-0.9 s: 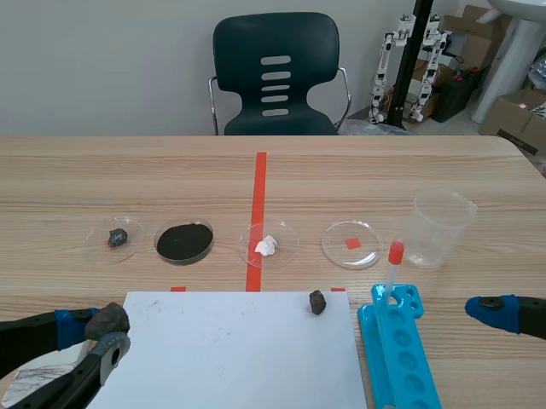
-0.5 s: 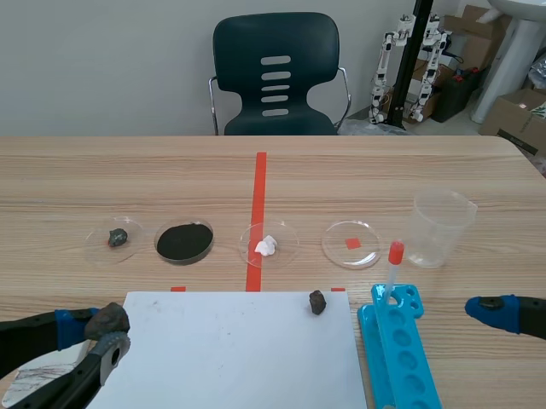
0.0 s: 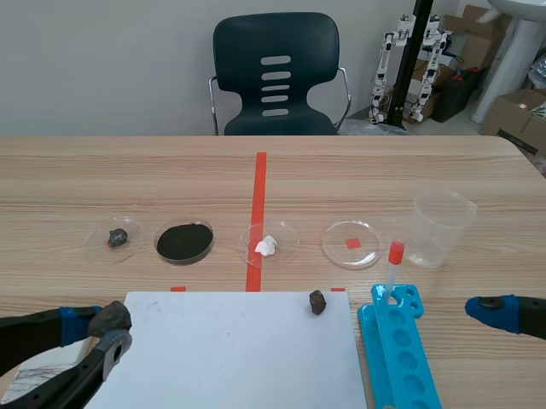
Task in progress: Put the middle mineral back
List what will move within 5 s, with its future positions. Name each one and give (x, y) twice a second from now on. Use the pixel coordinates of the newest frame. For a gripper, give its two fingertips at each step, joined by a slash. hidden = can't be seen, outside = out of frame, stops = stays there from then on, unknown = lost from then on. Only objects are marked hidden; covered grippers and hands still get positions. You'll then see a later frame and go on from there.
dark gray-brown mineral rock: (110, 320) (194, 290) (244, 275) (242, 288) (240, 292) (239, 297) stops
robot's left gripper: (102, 321)/(114, 332) (222, 285)/(232, 294) (243, 279)/(252, 283) (238, 292)/(246, 296) (234, 302)/(242, 306) (219, 289)/(258, 309) (217, 278)/(271, 305) (203, 261)/(260, 298) (201, 236)/(261, 280) stops

